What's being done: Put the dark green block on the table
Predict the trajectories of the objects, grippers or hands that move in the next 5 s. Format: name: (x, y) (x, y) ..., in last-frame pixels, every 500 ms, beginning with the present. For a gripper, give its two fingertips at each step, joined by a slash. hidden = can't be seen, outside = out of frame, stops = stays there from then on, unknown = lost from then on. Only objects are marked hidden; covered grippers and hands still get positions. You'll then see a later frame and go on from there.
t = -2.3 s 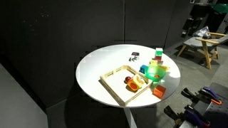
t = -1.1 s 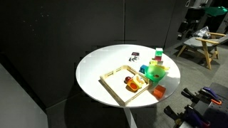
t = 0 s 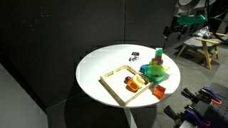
gripper: (178, 40)/(167, 41) (175, 42)/(163, 42) (170, 42)/(159, 42) (167, 42)/(157, 42) (166, 44)/(156, 44) (166, 44)/(156, 44) (166, 45)/(156, 46) (166, 47)/(156, 47) (166, 48)/(156, 49) stops

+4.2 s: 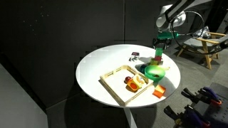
dark green block: (159, 52) (159, 52) (159, 52) (160, 52) (160, 51) (160, 50) (160, 50) (162, 52) (164, 56) (168, 60) (170, 64)
gripper: (166, 49)/(155, 49) (166, 49)/(155, 50) (165, 50)/(155, 50) (163, 51)/(157, 51) (163, 51)/(157, 51) (163, 49)/(157, 50) (163, 48)/(158, 49) (163, 50)/(159, 52) (166, 54)/(163, 56) (171, 59)/(168, 61) (171, 62)/(168, 65)

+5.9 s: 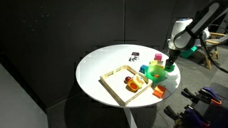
dark green block: (170, 68) (170, 68) (170, 68) (170, 69) (170, 70) (170, 72) (169, 74) stops
gripper: (171, 66)/(168, 68) (171, 67)/(168, 69) (171, 67)/(168, 69) (171, 67)/(168, 69) (172, 68)/(169, 70) (171, 69)/(168, 72) (171, 71)/(168, 74) (173, 70)/(167, 75) (175, 71)/(169, 76) (177, 71)/(172, 76) (180, 68)/(175, 74)

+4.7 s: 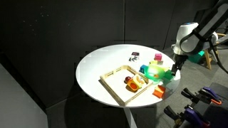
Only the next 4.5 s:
gripper: (179, 70)/(174, 75) (180, 67)/(175, 72) (174, 63)/(168, 67) (170, 60)/(163, 65) (169, 60)/(162, 64) (167, 57)/(161, 62) (171, 55)/(164, 60) (177, 54)/(171, 59) (181, 50)/(175, 55) (187, 49)/(181, 54)

